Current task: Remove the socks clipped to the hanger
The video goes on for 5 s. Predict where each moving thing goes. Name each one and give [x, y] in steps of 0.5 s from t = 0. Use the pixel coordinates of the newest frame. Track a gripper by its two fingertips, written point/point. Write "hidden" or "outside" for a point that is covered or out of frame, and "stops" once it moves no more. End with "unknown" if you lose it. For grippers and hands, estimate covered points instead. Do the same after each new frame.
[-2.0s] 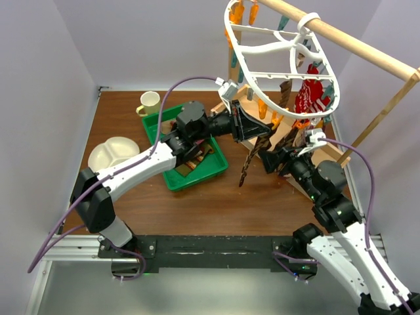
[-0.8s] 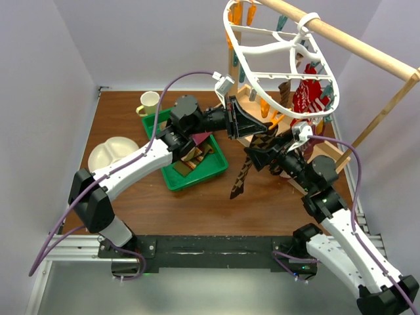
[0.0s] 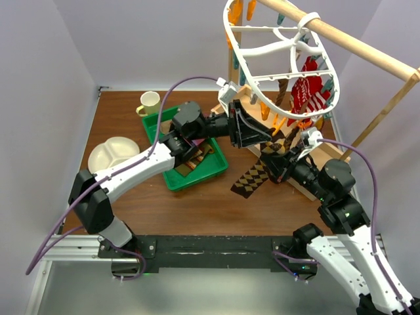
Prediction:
brown argyle sock: [261, 168] [268, 163] [268, 166] [268, 166] [268, 165] [268, 165] [269, 165] [270, 166] [273, 169] stops
robot's left gripper: [270, 131]/[271, 138] [270, 123]/[279, 134] [273, 121]/[283, 132] [279, 119]/[288, 128] [282, 115]/[287, 121] [283, 113]/[291, 120] [284, 114]/[292, 122] [288, 117]/[290, 119] [288, 117]/[290, 119] [283, 121]/[291, 132] [264, 134]/[272, 146]
robot's right gripper: [262, 155]/[262, 155] [265, 159]/[265, 159] [264, 159]/[264, 159] [264, 159]/[264, 159] [264, 158]/[264, 158] [264, 158]/[264, 158] [264, 158]/[264, 158] [264, 158]/[264, 158] [270, 166]/[270, 166] stops

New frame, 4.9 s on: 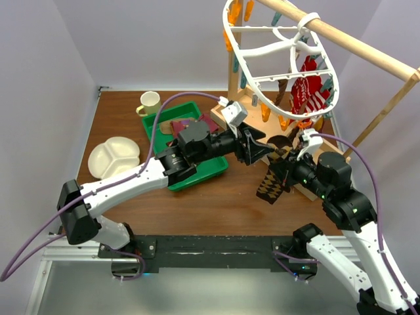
brown argyle sock: [275, 171] [270, 174] [263, 179] [252, 189] [253, 192] [250, 191] [227, 173] [203, 155] [182, 140] stops
robot's left gripper: [265, 135]/[274, 147] [270, 146]/[275, 153] [252, 143]/[252, 143] [243, 135]/[246, 136] [255, 182]/[267, 192] [260, 190]/[260, 190] [234, 134]/[234, 134] [197, 118]/[197, 118] [180, 136]/[180, 136] [168, 130]/[184, 127] [187, 124]/[205, 125]
robot's right gripper: [271, 165]/[271, 165] [267, 166]/[267, 166] [260, 166]/[271, 162] [264, 161]/[276, 158] [274, 159]/[288, 158] [275, 160]/[287, 159] [277, 158]/[289, 158] [276, 157]/[289, 157] [276, 158]/[289, 157] [278, 158]/[297, 158] [303, 159]/[323, 164]

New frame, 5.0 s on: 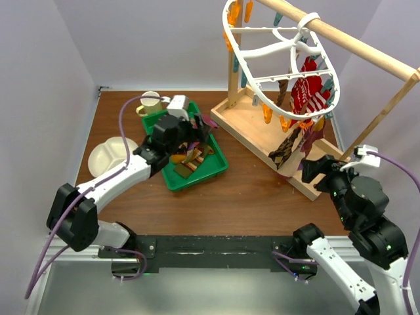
brown argyle sock: [285, 148] [285, 148] [285, 148] [283, 149] [272, 161] [246, 143] [247, 147] [261, 162] [263, 160] [270, 165] [270, 163]
beige sock with purple stripes: [295, 152] [295, 152] [295, 152] [295, 152] [290, 151] [285, 150] [289, 150] stops
robot's left gripper: [192, 125]/[210, 127] [248, 146]/[261, 155] [271, 144]/[283, 154] [284, 149]/[285, 149] [271, 152]/[271, 152] [243, 136]/[243, 136] [244, 144]/[244, 144] [256, 159]/[256, 159] [263, 163]/[263, 163] [268, 165]/[268, 165] [269, 165]/[269, 165]
robot's right gripper: [304, 159]/[325, 164] [311, 159]/[332, 165] [305, 158]/[326, 163] [302, 157]/[324, 162] [300, 155]/[319, 157] [276, 148]/[294, 147] [280, 149]/[296, 150] [284, 138]/[296, 141] [279, 129]/[291, 134] [286, 122]/[297, 128] [284, 118]/[295, 124]

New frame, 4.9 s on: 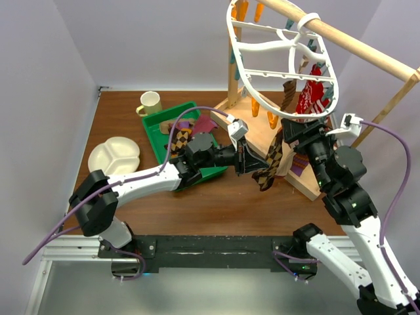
brown argyle sock: [270, 163] [269, 161] [267, 165] [260, 165] [241, 151] [210, 141] [201, 148] [203, 155] stops
beige sock with purple stripes: [289, 152] [289, 152] [289, 151] [290, 151] [293, 152] [294, 151] [294, 152] [294, 152] [295, 152] [293, 146] [279, 132]
robot's left gripper: [269, 165]/[269, 165] [269, 164]/[269, 164] [267, 162]/[267, 162] [265, 159]/[265, 159] [246, 144]/[246, 144] [201, 112]/[201, 112] [185, 149]/[198, 149] [173, 131]/[191, 131] [185, 134]/[201, 137] [187, 133]/[202, 138] [188, 130]/[203, 134]
robot's right gripper: [284, 118]/[296, 124] [286, 119]/[295, 123] [292, 120]/[292, 120] [285, 119]/[298, 125] [294, 130]/[309, 136] [289, 142]/[305, 148] [294, 151]/[311, 158] [301, 152]/[321, 162] [287, 148]/[304, 157] [313, 128]/[313, 128] [288, 104]/[288, 104]

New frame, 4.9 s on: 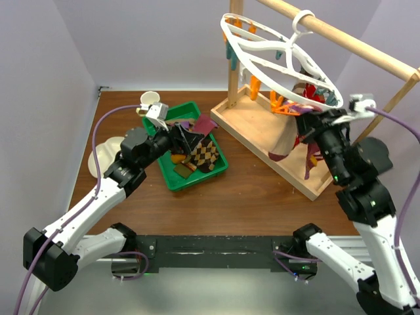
beige sock with purple stripes: [287, 133] [239, 131] [234, 138] [250, 147] [253, 149] [251, 147] [256, 141] [262, 141] [267, 142] stops
white clip hanger: [282, 61] [276, 53] [273, 54] [276, 61] [284, 64] [287, 63] [284, 60] [287, 63] [297, 69] [301, 73] [302, 73]
robot's left gripper: [188, 130]/[203, 134] [190, 131]/[205, 135] [205, 135]/[218, 142] [222, 141]/[232, 151] [235, 139]/[243, 152] [253, 142]/[262, 157] [258, 135]/[258, 135] [264, 134]/[264, 134] [264, 139]/[264, 139] stops
robot's right gripper: [296, 106]/[296, 106] [234, 107]/[234, 107] [242, 113]/[242, 113] [250, 133]/[250, 133] [256, 132]/[256, 132] [254, 131]/[254, 131] [252, 132]/[256, 132] [261, 136]/[279, 135] [278, 142]/[295, 143] [283, 149]/[301, 152] [295, 159]/[314, 165]

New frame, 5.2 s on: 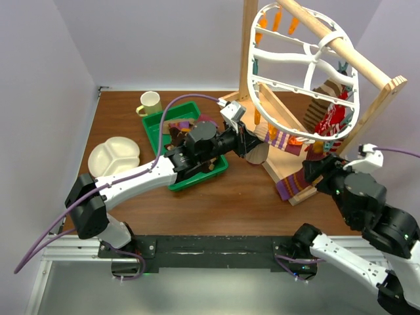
beige sock with purple stripes: [270, 143] [268, 143] [267, 145] [267, 147] [266, 149] [258, 155] [253, 153] [232, 136] [202, 121] [192, 132] [188, 137]
robot's left gripper: [263, 139]/[263, 139] [264, 139]/[264, 139] [263, 144]/[263, 144] [264, 146]/[264, 146] [263, 147]/[263, 147] [260, 150]/[260, 150] [254, 148]/[254, 148] [233, 132]/[233, 132] [202, 113]/[202, 113] [182, 137]/[184, 137] [172, 129]/[184, 125]
robot's right gripper: [305, 160]/[321, 166] [299, 146]/[314, 150] [285, 139]/[299, 142] [288, 136]/[301, 139] [294, 136]/[302, 138] [299, 136]/[301, 137] [291, 137]/[308, 141] [291, 148]/[311, 151] [299, 155]/[319, 158] [296, 156]/[316, 159] [301, 154]/[322, 156]

